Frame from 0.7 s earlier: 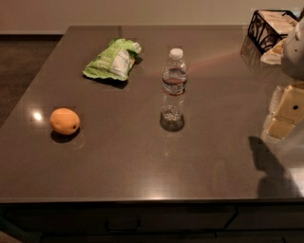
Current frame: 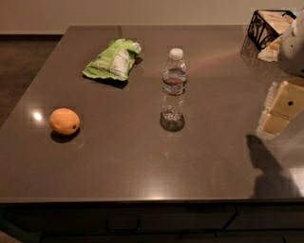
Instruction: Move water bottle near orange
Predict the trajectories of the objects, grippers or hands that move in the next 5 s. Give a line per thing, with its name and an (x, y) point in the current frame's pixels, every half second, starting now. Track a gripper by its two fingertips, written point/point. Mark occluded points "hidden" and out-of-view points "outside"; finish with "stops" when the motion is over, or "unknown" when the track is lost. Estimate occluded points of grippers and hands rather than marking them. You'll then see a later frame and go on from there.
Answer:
clear plastic water bottle: (174, 85) (174, 85) (174, 85) (174, 85) (174, 85) (174, 85) (174, 84) (161, 73) (141, 73) (121, 80) (106, 91)
robot gripper: (264, 136)/(261, 120) (238, 121)/(237, 106) (215, 110)/(216, 96) (194, 103)/(196, 90) (178, 99)/(181, 86) (167, 93)/(171, 81) (164, 83)/(167, 73) (152, 71)/(155, 61) (131, 72)/(134, 62) (112, 80)/(114, 70) (95, 92)/(98, 81)

